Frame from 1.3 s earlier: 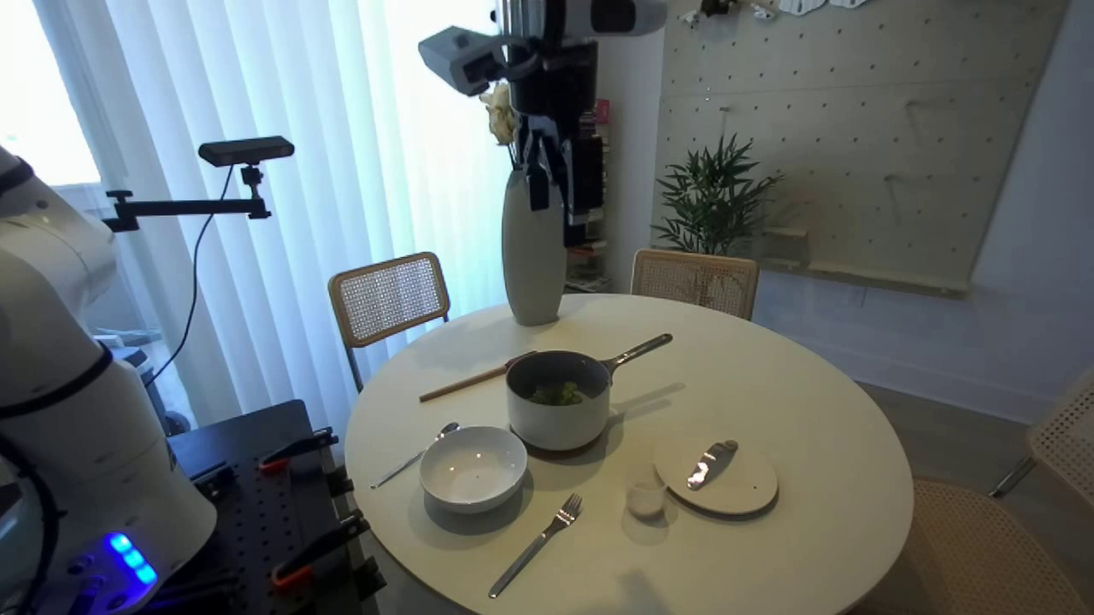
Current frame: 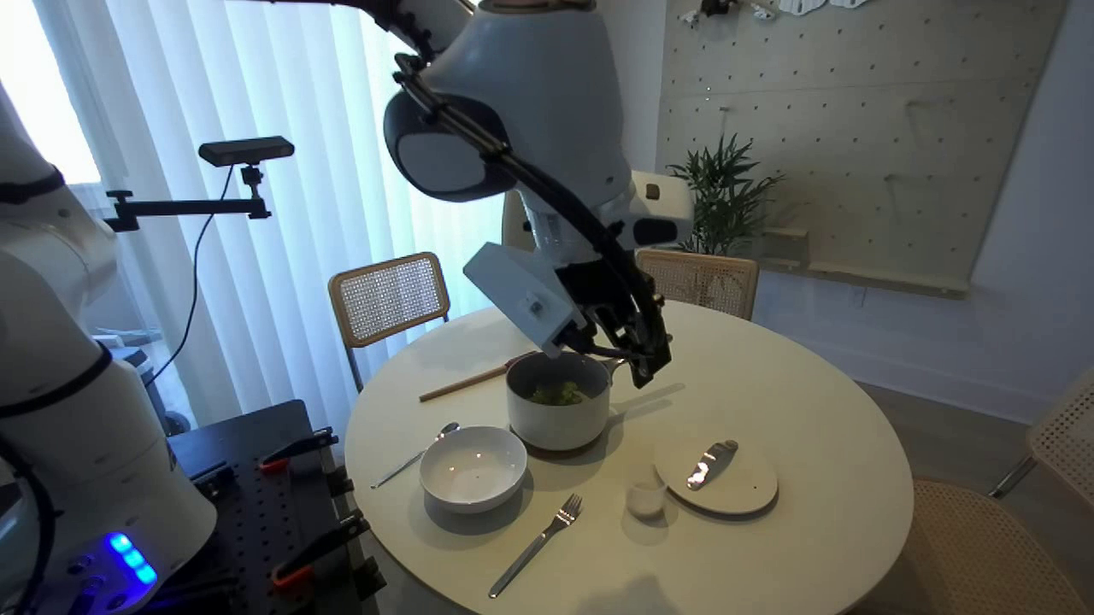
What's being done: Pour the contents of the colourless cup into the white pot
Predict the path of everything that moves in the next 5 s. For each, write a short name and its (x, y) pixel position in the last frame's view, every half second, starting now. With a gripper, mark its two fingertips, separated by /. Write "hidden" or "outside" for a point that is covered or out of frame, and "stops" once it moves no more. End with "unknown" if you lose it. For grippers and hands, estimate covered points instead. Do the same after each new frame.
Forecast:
gripper: (644, 382)/(592, 341) (670, 398)/(612, 359) (670, 397)/(612, 360) (658, 408)/(596, 377) (647, 469)/(582, 435) (638, 493)/(573, 458) (670, 488)/(600, 456) (673, 514)/(610, 486) (671, 539)/(611, 511) (666, 537)/(607, 510) (661, 523)/(603, 499)

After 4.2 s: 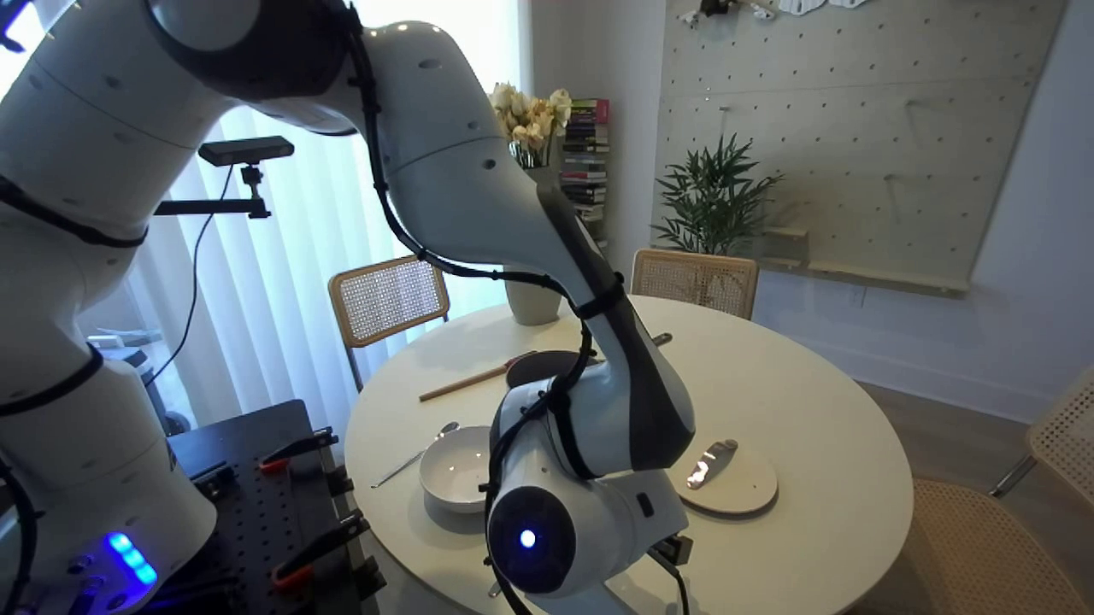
gripper: (667, 542)/(608, 514) (664, 533)/(606, 507) (659, 517)/(602, 494) (665, 502)/(608, 485) (670, 506)/(615, 492) (672, 509)/(617, 496) (673, 506)/(617, 493) (661, 503)/(624, 495) (663, 502)/(626, 493) (696, 498)/(656, 491) (695, 494)/(654, 491)

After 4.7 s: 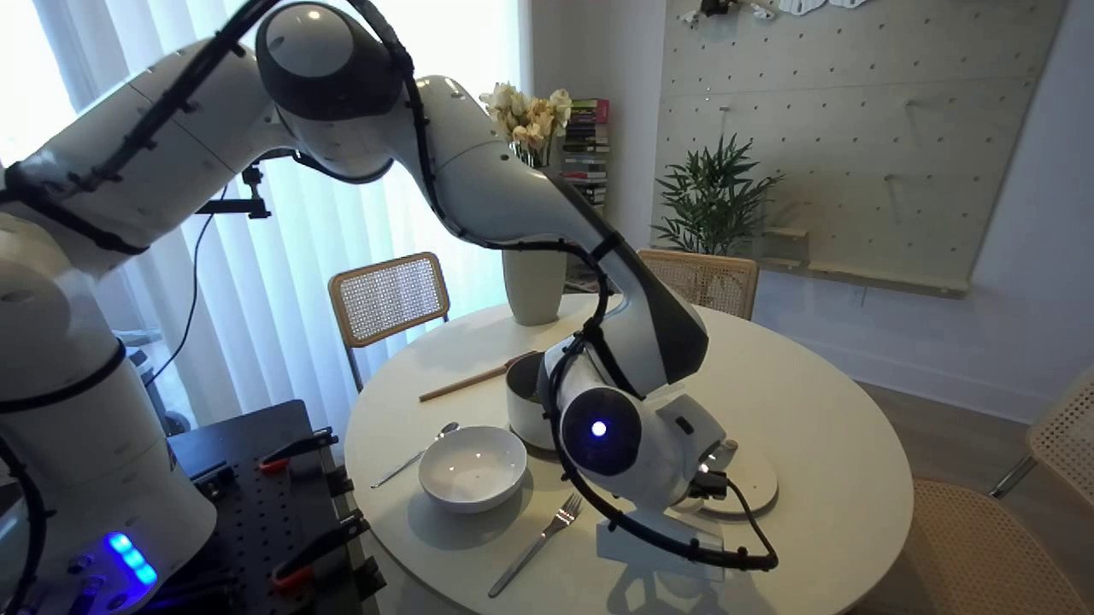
gripper: (702, 495)/(661, 491) (683, 492)/(643, 489) (665, 459)/(626, 459) (659, 415)/(621, 417) (644, 399)/(607, 401) (628, 389)/(593, 391) (627, 388)/(592, 390) (627, 378)/(593, 382) (621, 349)/(589, 359) (621, 336)/(591, 350) (622, 331)/(594, 348)

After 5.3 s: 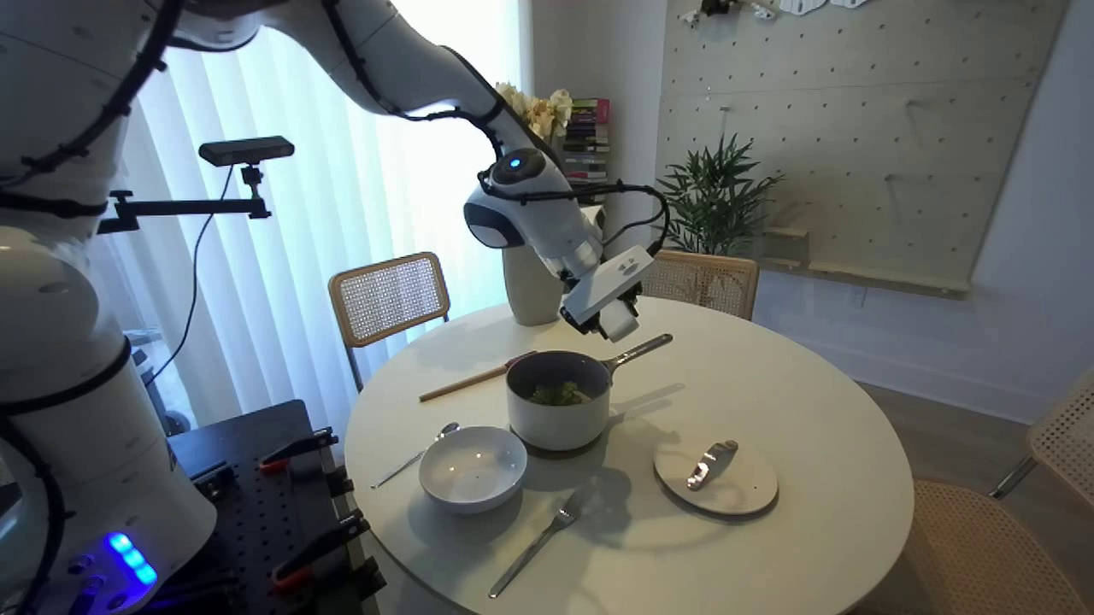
colourless plastic cup: (617, 319) (614, 324) (611, 328) (611, 330) (619, 325) (625, 317) (624, 295) (623, 273) (621, 258) (616, 265) (611, 270)
gripper: (632, 317)/(606, 337) (622, 312)/(599, 333) (623, 321)/(603, 345) (620, 330)/(601, 354) (632, 327)/(617, 353) (635, 311)/(622, 338) (634, 284)/(624, 311) (635, 253)/(625, 280) (625, 259)/(614, 286) (623, 265)/(612, 292) (622, 267)/(610, 294)

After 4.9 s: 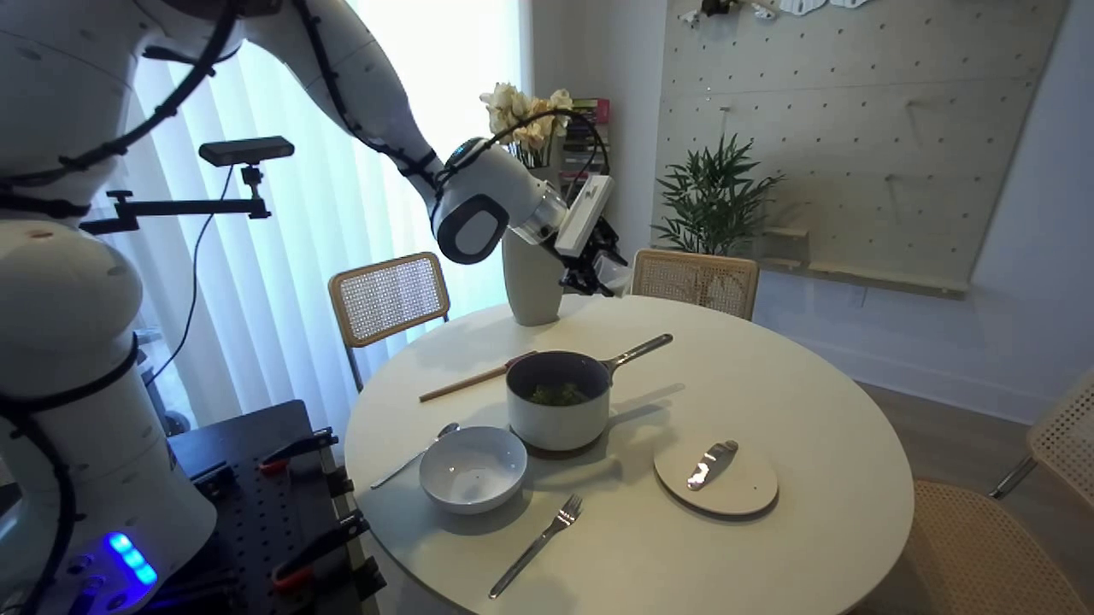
colourless plastic cup: (612, 272) (605, 262) (597, 253) (591, 248) (588, 260) (586, 271) (583, 283) (579, 293) (575, 304) (568, 285) (562, 301)
gripper: (623, 266)/(611, 293) (624, 262)/(613, 289) (611, 227)/(605, 253) (599, 245)/(594, 270) (604, 272)/(597, 298) (597, 262)/(593, 287) (588, 271)/(585, 293) (582, 285)/(581, 307) (577, 294)/(577, 315) (570, 267)/(571, 287) (566, 286)/(565, 308)

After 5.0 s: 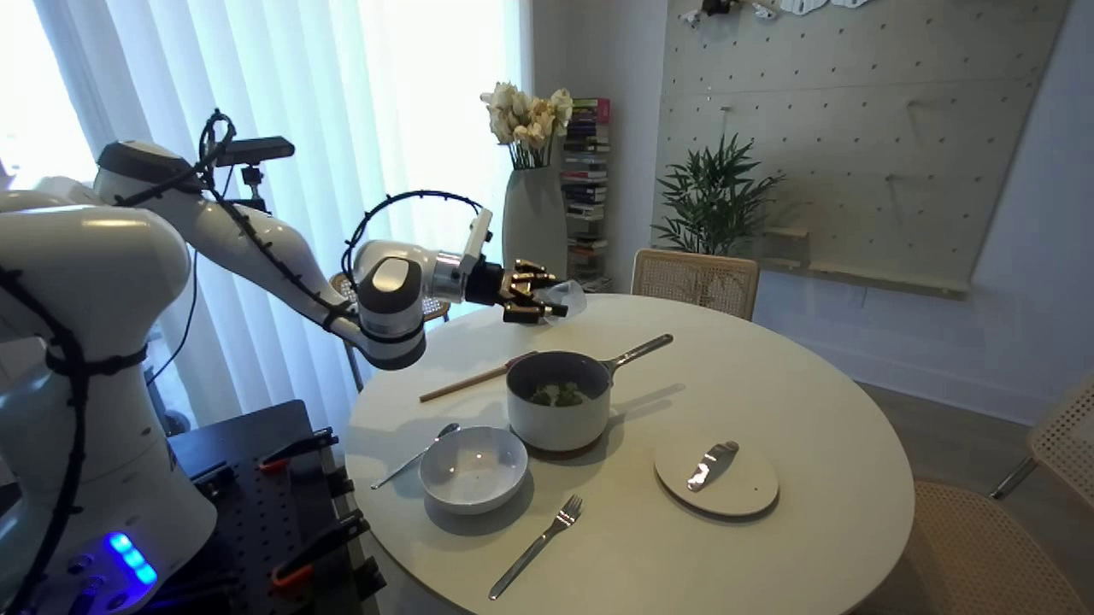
colourless plastic cup: (562, 301) (584, 332) (622, 316) (636, 310) (605, 289) (603, 296) (605, 298) (596, 305) (605, 313) (628, 321) (631, 335)
gripper: (566, 286)/(565, 308) (590, 319)/(585, 344) (630, 303)/(623, 330) (648, 298)/(636, 326) (618, 279)/(601, 305) (612, 286)/(589, 310) (623, 292)/(597, 314) (615, 297)/(588, 318) (618, 312)/(585, 324) (653, 327)/(614, 335) (658, 339)/(618, 343)

